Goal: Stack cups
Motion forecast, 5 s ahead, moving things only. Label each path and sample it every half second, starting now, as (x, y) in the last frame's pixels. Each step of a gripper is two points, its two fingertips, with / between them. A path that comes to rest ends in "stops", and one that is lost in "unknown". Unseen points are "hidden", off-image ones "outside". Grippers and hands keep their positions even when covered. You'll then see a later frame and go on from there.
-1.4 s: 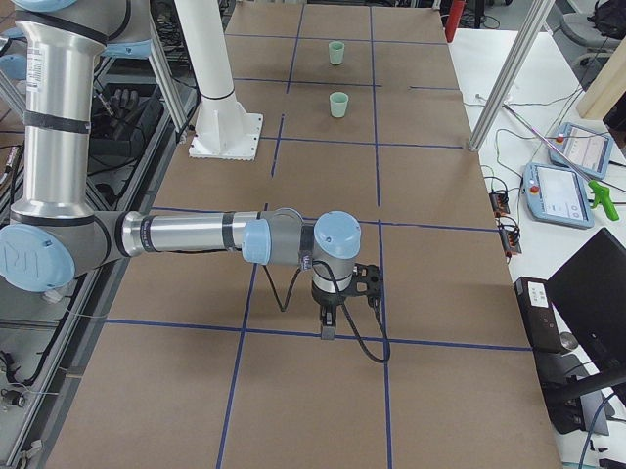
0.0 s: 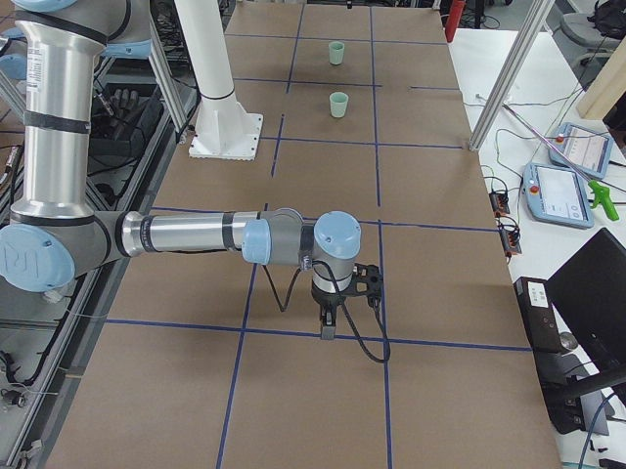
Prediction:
pale green cup: (336, 53) (336, 53) (336, 53) (337, 51) (339, 48) (341, 45) (344, 52) (349, 67) (346, 82) (343, 91) (339, 101)
right gripper: (349, 9)/(349, 8) (345, 24)/(345, 22) (341, 39)/(341, 36) (339, 46)/(339, 43) (339, 43)/(339, 40) (340, 40)/(340, 37) (343, 46)/(342, 45) (348, 60)/(346, 59) (345, 73)/(342, 71) (343, 77)/(339, 74) (340, 81)/(335, 77)

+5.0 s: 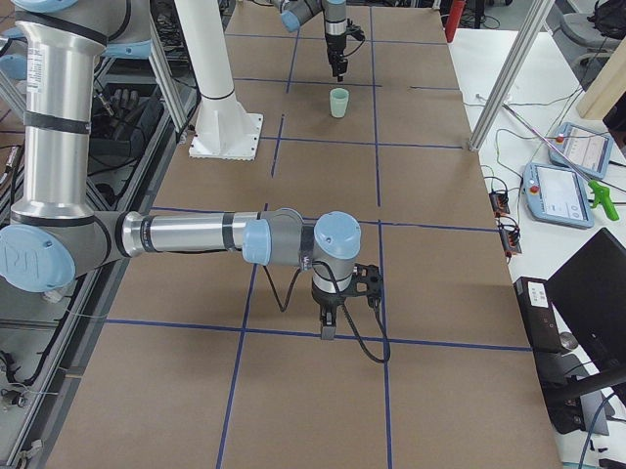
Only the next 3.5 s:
right gripper: (340, 81)/(335, 77) (344, 61)/(341, 58) (347, 41)/(346, 39) outside outside outside outside outside

